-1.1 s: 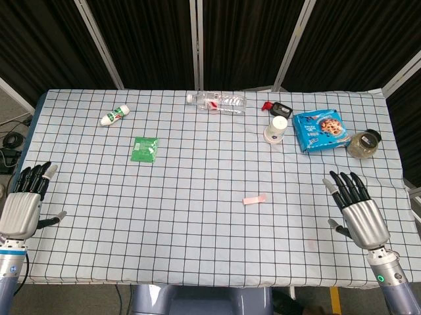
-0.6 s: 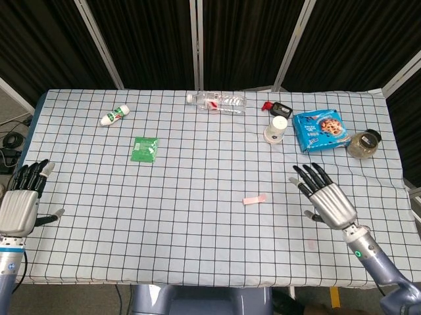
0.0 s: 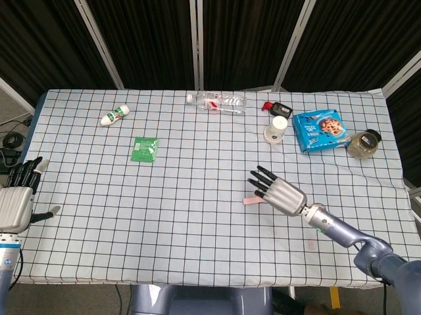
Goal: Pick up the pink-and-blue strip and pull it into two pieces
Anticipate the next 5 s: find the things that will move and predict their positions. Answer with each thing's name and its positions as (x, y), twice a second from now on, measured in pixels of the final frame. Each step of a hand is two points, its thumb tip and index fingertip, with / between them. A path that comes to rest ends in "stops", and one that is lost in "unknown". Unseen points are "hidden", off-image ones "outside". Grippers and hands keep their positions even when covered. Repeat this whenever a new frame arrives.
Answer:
pink paper strip: (254, 199) (254, 199) (254, 199) (248, 199) (226, 200) (206, 185) (195, 190) stops
left robot hand: (59, 207)/(48, 160) (60, 207)/(48, 160) (60, 208)/(49, 161) (67, 209)/(57, 162) (97, 206)/(95, 163) (148, 204)/(154, 173) (174, 201)/(178, 181) (184, 200)/(189, 186) (189, 200)/(192, 189) (189, 199)/(191, 192) (188, 198)/(189, 194)
right robot hand: (267, 202)/(255, 192) (266, 202)/(255, 192) (265, 202)/(255, 192) (256, 200)/(252, 195) (233, 194)/(230, 191) (212, 182)/(210, 179) (205, 184)/(204, 180) (205, 185)/(204, 181) stops

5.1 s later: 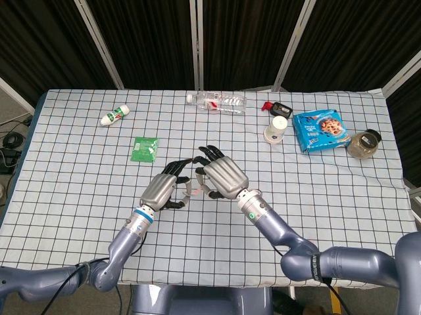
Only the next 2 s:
pink paper strip: (196, 192) (211, 184) (233, 175) (244, 173) (244, 173)
light blue paper strip: hidden (178, 190) (167, 190) (169, 201) (169, 201)
left robot hand: (188, 198)/(189, 194) (173, 191)/(174, 189) (160, 188)/(161, 177) (138, 193)/(135, 147) (79, 197)/(65, 149)
right robot hand: (203, 187)/(201, 184) (216, 178)/(214, 175) (243, 173)/(237, 161) (274, 185)/(257, 141) (317, 192)/(308, 148)

